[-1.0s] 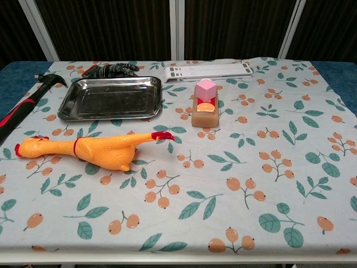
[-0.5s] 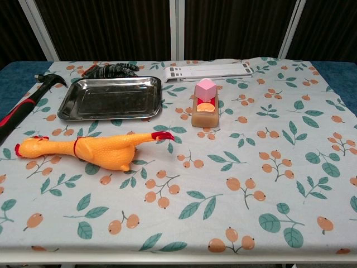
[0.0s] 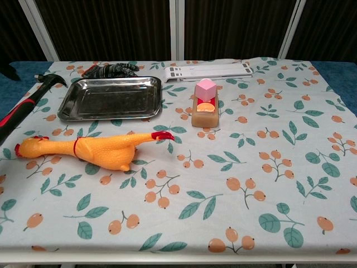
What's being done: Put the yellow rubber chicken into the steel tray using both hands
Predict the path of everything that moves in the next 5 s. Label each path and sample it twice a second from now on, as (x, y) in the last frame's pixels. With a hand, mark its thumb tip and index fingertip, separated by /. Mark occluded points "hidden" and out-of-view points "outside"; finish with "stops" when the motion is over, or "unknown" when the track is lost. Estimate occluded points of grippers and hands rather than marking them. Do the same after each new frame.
yellow rubber chicken: (95, 149) (95, 149) (95, 149) (94, 140) (100, 127) (135, 74) (152, 48) (152, 46) (148, 49) (150, 47) (147, 42)
left robot hand: (20, 80)/(11, 59) (48, 157)/(69, 118) (60, 163)/(74, 136) (62, 150)/(65, 140) (56, 126)/(60, 113) (90, 81)/(90, 66) (107, 58)/(106, 42) (109, 55)/(108, 38) (107, 55)/(107, 38) (107, 52)/(106, 36) (105, 49)/(105, 33)
right robot hand: outside outside outside outside outside (264, 73)/(279, 3) (230, 71)/(221, 10) (196, 64)/(173, 16) (186, 67)/(162, 21) (187, 66)/(166, 19) (196, 73)/(167, 3)

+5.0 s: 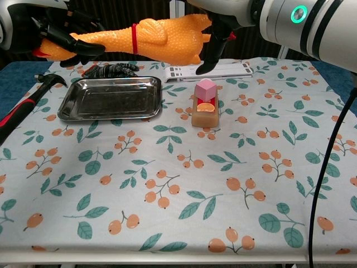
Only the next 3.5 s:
yellow rubber chicken: (147, 42) (146, 47) (144, 52) (130, 42) (105, 60) (103, 74) (103, 88) (103, 91)
left robot hand: (105, 49)/(105, 33) (105, 50)/(104, 34) (104, 51)/(104, 35) (92, 50)/(91, 34) (77, 66)/(74, 54) (80, 81)/(78, 69) (75, 85)/(66, 49) outside
right robot hand: (196, 73)/(167, 3) (175, 73)/(152, 26) (171, 78)/(151, 30) (196, 66)/(181, 0) (267, 62)/(284, 5) (298, 57)/(326, 10) (325, 62)/(351, 22) outside

